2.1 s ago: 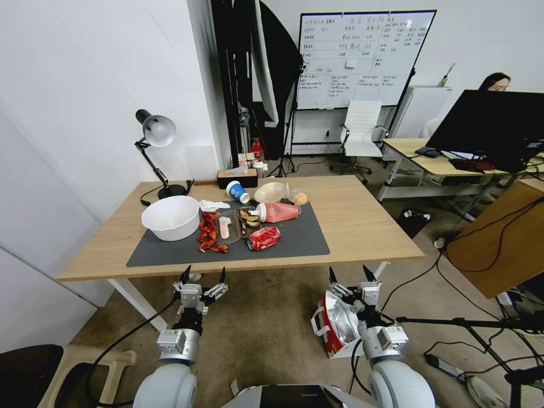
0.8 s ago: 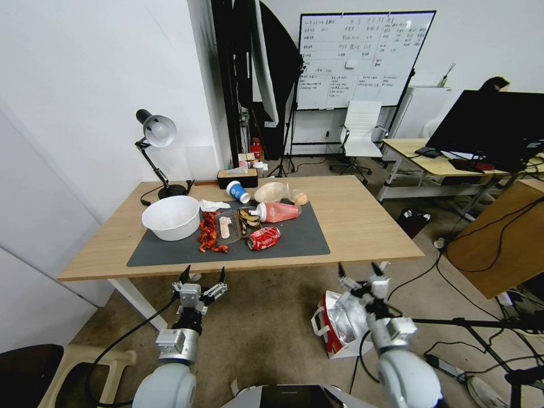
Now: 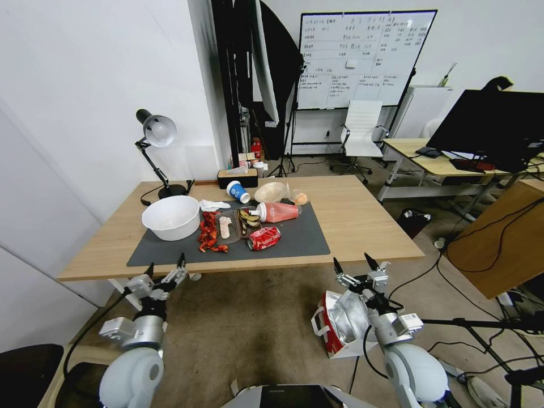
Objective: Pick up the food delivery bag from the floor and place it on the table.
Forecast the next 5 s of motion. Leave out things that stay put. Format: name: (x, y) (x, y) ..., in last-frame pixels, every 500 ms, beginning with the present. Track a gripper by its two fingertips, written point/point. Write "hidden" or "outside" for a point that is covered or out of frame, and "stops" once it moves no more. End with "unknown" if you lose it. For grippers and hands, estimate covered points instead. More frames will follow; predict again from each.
red and white food delivery bag: (344, 324) (344, 324) (346, 323) (348, 321) (350, 319) (351, 318) (353, 316) (355, 315) (356, 313) (358, 311) (360, 309)

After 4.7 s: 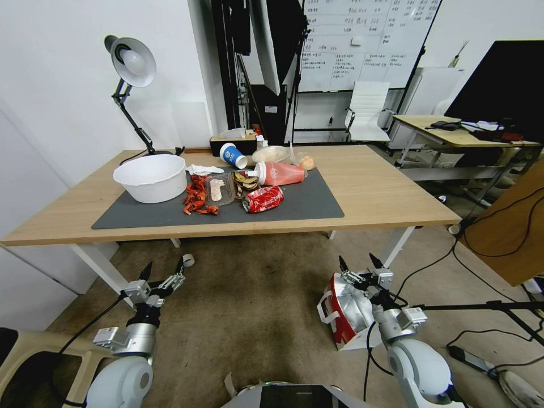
red and white food delivery bag: (359, 310) (360, 309) (362, 307) (364, 305) (366, 303) (368, 302) (371, 300) (373, 298) stops
left gripper: (152, 261)/(183, 256) (152, 261)/(183, 256) (152, 261)/(183, 256) (152, 261)/(183, 256) (152, 261)/(182, 255) (151, 260)/(181, 255) (150, 260)/(179, 255) (149, 260)/(178, 254) (150, 259)/(179, 254) (150, 259)/(179, 254) (139, 253)/(171, 247)
right gripper: (339, 255)/(370, 252) (340, 255)/(370, 252) (341, 254)/(371, 252) (342, 254)/(371, 252) (342, 254)/(372, 252) (343, 254)/(372, 252) (342, 254)/(371, 252) (342, 252)/(371, 250) (343, 252)/(371, 250) (343, 252)/(372, 250) (358, 247)/(391, 247)

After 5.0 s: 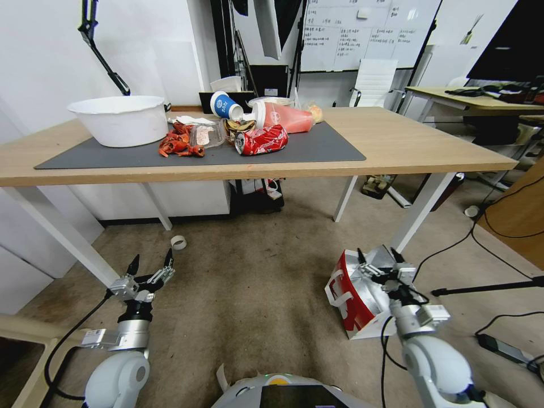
red and white food delivery bag: (376, 294) (376, 294) (376, 294) (376, 294) (374, 295) (373, 295) (360, 295) (338, 293) (321, 293) (312, 317) (316, 320)
left gripper: (139, 253)/(171, 247) (146, 255)/(177, 249) (151, 257)/(180, 250) (150, 258)/(180, 251) (149, 258)/(179, 251) (149, 258)/(178, 251) (147, 258)/(176, 251) (145, 258)/(174, 250) (142, 258)/(172, 250) stops
right gripper: (358, 247)/(391, 247) (383, 260)/(393, 250) (383, 267)/(387, 256) (378, 270)/(381, 260) (379, 270)/(381, 263) (381, 269)/(383, 265) (367, 261)/(369, 259) (342, 248)/(345, 246) (319, 239)/(321, 236) (300, 253)/(303, 250) (298, 254)/(301, 251)

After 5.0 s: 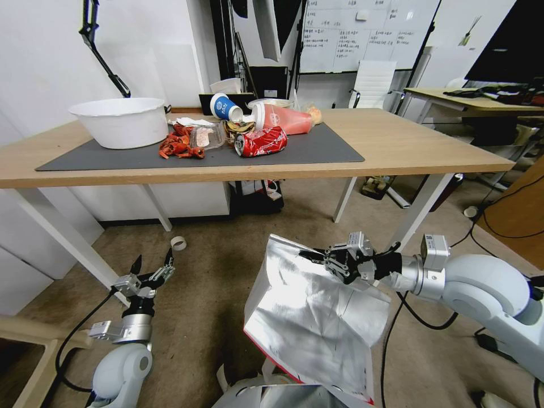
red and white food delivery bag: (316, 320) (315, 319) (314, 318) (315, 320) (315, 322) (314, 322) (314, 324) (314, 327) (313, 329) (311, 332) (310, 333)
left gripper: (141, 254)/(171, 247) (143, 253)/(173, 247) (145, 252)/(175, 248) (147, 252)/(177, 249) (148, 252)/(178, 249) (147, 253)/(178, 251) (146, 256)/(178, 254) stops
right gripper: (298, 254)/(301, 251) (299, 253)/(301, 250) (299, 253)/(302, 249) (298, 255)/(300, 251) (297, 256)/(299, 253) (297, 257)/(299, 253) (297, 257)/(300, 254) (297, 259)/(299, 256) (296, 261)/(299, 258) (294, 265)/(296, 261) (293, 265)/(296, 262)

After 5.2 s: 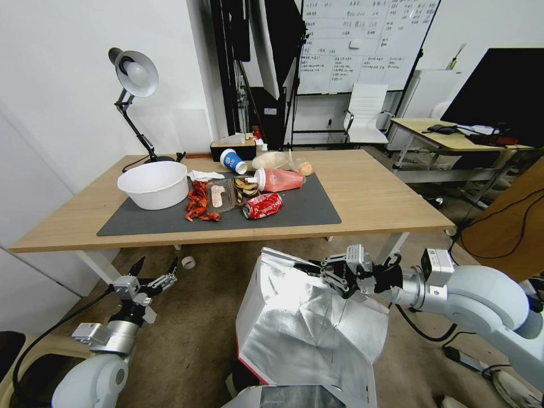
red and white food delivery bag: (310, 333) (309, 334) (309, 335) (309, 335) (309, 336) (308, 337) (306, 335) (303, 326) (301, 316) (320, 275) (354, 211)
right gripper: (293, 266)/(296, 263) (292, 267)/(295, 263) (292, 269)/(294, 265) (292, 268)/(294, 264) (292, 268)/(294, 265) (291, 270)/(294, 267) (291, 267)/(294, 264) (292, 258)/(295, 254) (292, 248)/(295, 244) (323, 214)/(326, 210) (373, 163)/(377, 160)

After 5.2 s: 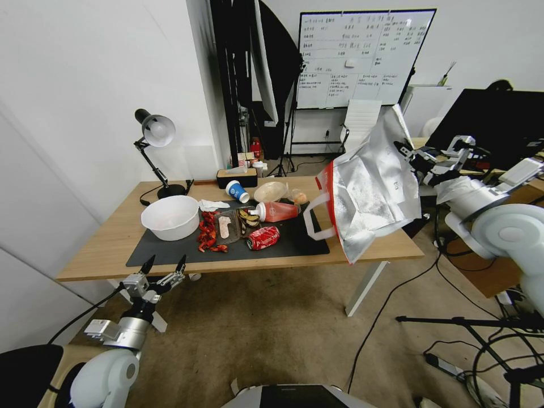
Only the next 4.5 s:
red and white food delivery bag: (367, 186) (358, 185) (355, 187) (359, 189) (363, 192) (367, 194) stops
left gripper: (156, 254)/(185, 254) (156, 256)/(186, 256) (157, 258)/(187, 258) (158, 257)/(188, 256) (158, 256)/(188, 255) (157, 254)/(187, 253) (151, 252)/(181, 250) (145, 253)/(176, 250) (142, 256)/(174, 253) (143, 258)/(175, 256)
right gripper: (394, 143)/(397, 140) (388, 156)/(391, 153) (373, 165)/(376, 163) (380, 161)/(389, 159) (387, 156)/(403, 154) (395, 145)/(418, 144) (393, 154)/(425, 156) (374, 203)/(408, 205) (359, 233)/(389, 232) (356, 239)/(385, 236)

